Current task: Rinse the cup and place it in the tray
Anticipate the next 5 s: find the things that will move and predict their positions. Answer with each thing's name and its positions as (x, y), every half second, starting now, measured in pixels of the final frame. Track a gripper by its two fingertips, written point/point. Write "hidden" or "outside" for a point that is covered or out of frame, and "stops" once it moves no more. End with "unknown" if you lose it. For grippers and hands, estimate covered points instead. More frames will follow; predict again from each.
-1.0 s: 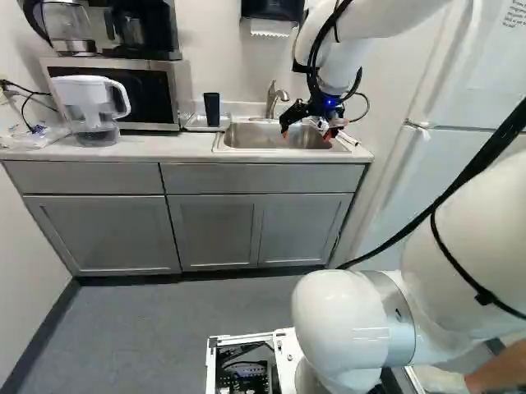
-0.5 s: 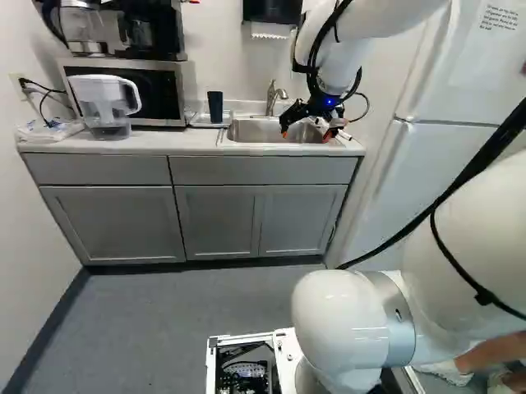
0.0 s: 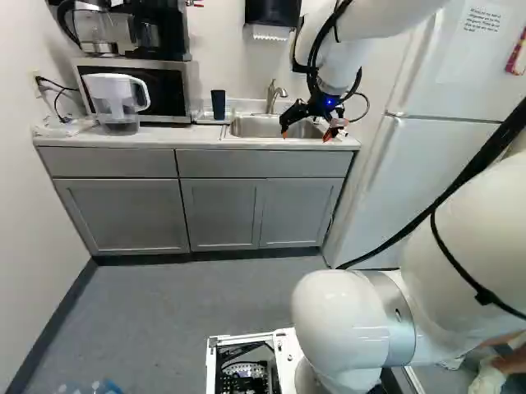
black gripper with orange fingertips: (284, 138)/(325, 140) (284, 138)/(325, 141) (284, 138)/(325, 141) (283, 140)/(323, 143) (281, 145)/(321, 148) (278, 151)/(318, 154) (275, 158)/(314, 161) (273, 166)/(311, 171) (271, 172)/(309, 177) (270, 175)/(307, 181) (269, 178)/(306, 186)

